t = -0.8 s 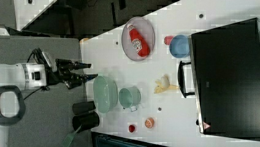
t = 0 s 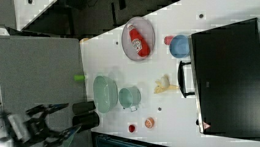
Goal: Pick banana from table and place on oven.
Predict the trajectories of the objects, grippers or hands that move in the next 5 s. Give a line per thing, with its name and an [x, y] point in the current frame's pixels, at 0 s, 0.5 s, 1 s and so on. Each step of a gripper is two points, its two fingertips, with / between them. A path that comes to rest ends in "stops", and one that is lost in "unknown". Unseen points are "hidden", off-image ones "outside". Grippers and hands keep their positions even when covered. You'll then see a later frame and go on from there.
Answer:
peeled toy banana: [165, 85] [165, 85] [165, 85] [164, 85] [163, 84] [162, 84] [131, 78] [116, 82] [162, 88] [209, 93] [222, 92]
black robot gripper: [68, 105]/[81, 126] [100, 94]/[112, 113] [133, 83]/[142, 99] [148, 80]/[156, 92] [152, 81]/[159, 90] [156, 82]/[161, 88] [126, 77]/[132, 82] [108, 82]/[116, 88] [153, 87]/[160, 95] [197, 93]/[205, 102] [206, 91]/[215, 104]

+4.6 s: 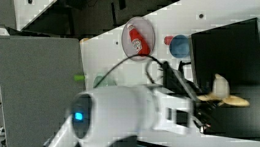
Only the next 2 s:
peeled toy banana: [222, 94] [223, 91] [224, 89] stops
black robot gripper: [210, 94]/[218, 104] [205, 90]/[214, 104] [200, 86]/[211, 105] [153, 82]/[164, 100] [93, 77]/[105, 94]

